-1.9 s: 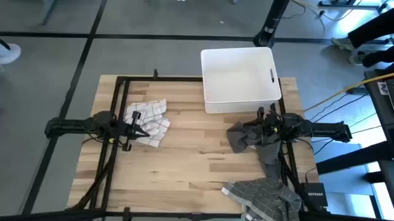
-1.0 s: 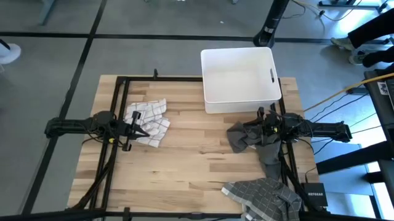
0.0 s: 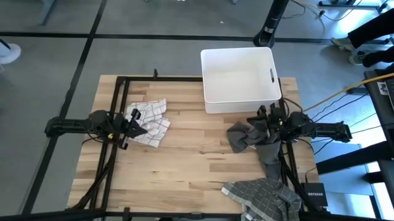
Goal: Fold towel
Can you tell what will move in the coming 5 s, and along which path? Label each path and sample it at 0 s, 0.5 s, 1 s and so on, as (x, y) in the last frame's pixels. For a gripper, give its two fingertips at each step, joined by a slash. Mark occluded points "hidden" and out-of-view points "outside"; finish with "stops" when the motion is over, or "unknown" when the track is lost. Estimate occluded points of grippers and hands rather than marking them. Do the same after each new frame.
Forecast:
dark gray towel: (259, 145) (259, 145) (259, 145) (259, 145) (259, 145) (259, 145) (254, 144) (219, 139) (215, 138) (211, 137) (208, 136)
robot's left gripper: (147, 132)/(147, 132) (153, 116)/(153, 116) (159, 112)/(159, 112) (168, 122)/(168, 122) (169, 128)/(169, 128) (169, 128)/(169, 128) (169, 128)/(169, 128) (168, 130)/(168, 130) (171, 134)/(171, 134) (179, 132)/(178, 137) (179, 133)/(178, 137)
robot's right gripper: (247, 120)/(246, 119) (246, 113)/(246, 111) (238, 122)/(238, 120) (227, 139)/(228, 138) (245, 136)/(247, 131) (251, 140)/(252, 135) (240, 136)/(240, 136) (211, 123)/(211, 123) (198, 137)/(198, 137) (223, 155)/(224, 149) (240, 153)/(242, 147)

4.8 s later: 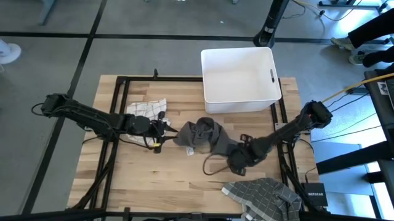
dark gray towel: (209, 136) (208, 136) (208, 136) (205, 134) (202, 130) (201, 128) (200, 127) (199, 127) (197, 129) (191, 134) (181, 132)
robot's left gripper: (179, 133)/(178, 137) (179, 133)/(178, 137) (180, 133)/(179, 138) (181, 140)/(180, 145) (200, 140)/(200, 144) (198, 125)/(199, 128) (192, 117)/(194, 120) (188, 111)/(190, 114) (189, 114)/(189, 114) (171, 118)/(171, 118) (164, 125)/(164, 125)
robot's right gripper: (236, 159)/(238, 152) (239, 150)/(241, 144) (230, 143)/(230, 142) (214, 123)/(215, 123) (212, 114)/(212, 114) (212, 114)/(212, 114) (211, 114)/(211, 114) (210, 117)/(211, 117) (210, 125)/(211, 124) (209, 122)/(209, 122) (211, 112)/(211, 112)

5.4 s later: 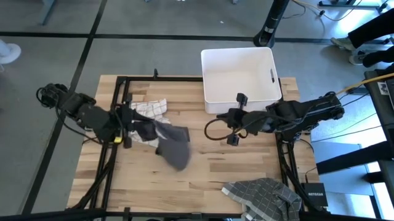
dark gray towel: (167, 141) (172, 144) (175, 144) (175, 146) (175, 147) (176, 147) (183, 144) (190, 143) stops
robot's left gripper: (154, 122)/(154, 122) (162, 123)/(162, 123) (175, 121)/(175, 121) (177, 124)/(177, 124) (177, 123)/(177, 123) (177, 122)/(177, 122) (175, 124)/(175, 124) (183, 140)/(183, 140) (183, 142)/(183, 146) (160, 158)/(161, 163) (167, 160)/(168, 164)
robot's right gripper: (217, 117)/(217, 117) (209, 142)/(209, 138) (188, 152)/(189, 144) (185, 154)/(184, 146) (187, 162)/(185, 154) (186, 167)/(184, 160) (196, 155)/(196, 155) (223, 143)/(223, 143) stops

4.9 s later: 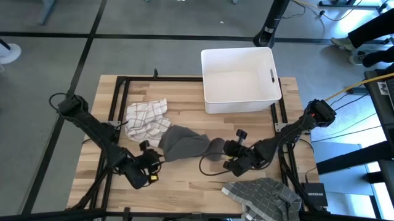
dark gray towel: (190, 144) (190, 144) (190, 144) (191, 142) (190, 140) (192, 134) (199, 125) (193, 117) (190, 103) (186, 89) (184, 97)
robot's left gripper: (164, 157)/(165, 162) (169, 158)/(170, 163) (173, 155)/(175, 163) (172, 140)/(174, 145) (166, 140)/(166, 141) (149, 138)/(149, 138) (143, 129)/(143, 129) (134, 94)/(134, 95) (120, 59)/(121, 59) (108, 45)/(108, 45) (120, 58)/(121, 58)
robot's right gripper: (222, 145)/(223, 145) (223, 145)/(223, 145) (222, 146)/(222, 145) (221, 146)/(221, 145) (222, 141)/(222, 141) (228, 115)/(229, 114) (244, 90)/(245, 89) (245, 80)/(245, 80) (256, 57)/(257, 57) (260, 53)/(261, 52) (234, 95)/(234, 95)

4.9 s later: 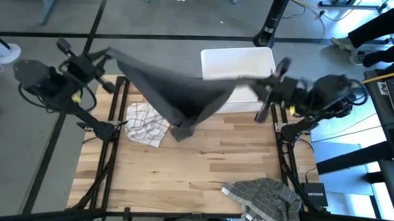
dark gray towel: (182, 97) (190, 96) (193, 99) (188, 109) (184, 119) (182, 131) (181, 143) (177, 146) (171, 136) (168, 134) (171, 142)
robot's left gripper: (113, 49)/(113, 49) (123, 61)/(123, 61) (100, 30)/(100, 31) (103, 35)/(103, 35) (124, 94)/(124, 94) (135, 165)/(135, 166) (98, 171)/(98, 172) (98, 109)/(98, 110) (111, 92)/(111, 92) (114, 95)/(114, 95) (127, 117)/(127, 117)
robot's right gripper: (240, 79)/(240, 78) (262, 67)/(262, 67) (262, 53)/(263, 52) (265, 49)/(265, 48) (238, 97)/(239, 96) (237, 159)/(237, 158) (263, 138)/(263, 137) (250, 84)/(251, 84) (232, 77)/(232, 76) (221, 82)/(222, 82) (214, 102)/(214, 102)

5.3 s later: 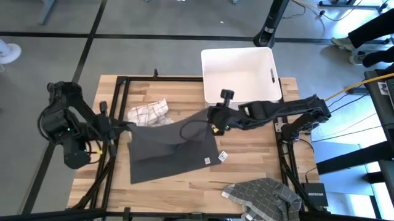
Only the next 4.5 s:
robot's left gripper: (134, 123)/(134, 123) (126, 87)/(126, 87) (135, 115)/(136, 116) (137, 145)/(137, 146) (134, 168)/(134, 168) (133, 177)/(133, 178) (133, 175)/(133, 175) (133, 174)/(133, 176) (134, 176)/(135, 181) (139, 166)/(140, 170)
robot's right gripper: (209, 106)/(209, 106) (197, 66)/(197, 66) (206, 96)/(206, 96) (212, 124)/(212, 124) (216, 142)/(216, 142) (215, 155)/(215, 155) (217, 157)/(217, 157) (218, 162)/(218, 158) (220, 163)/(220, 157) (212, 156)/(212, 150)

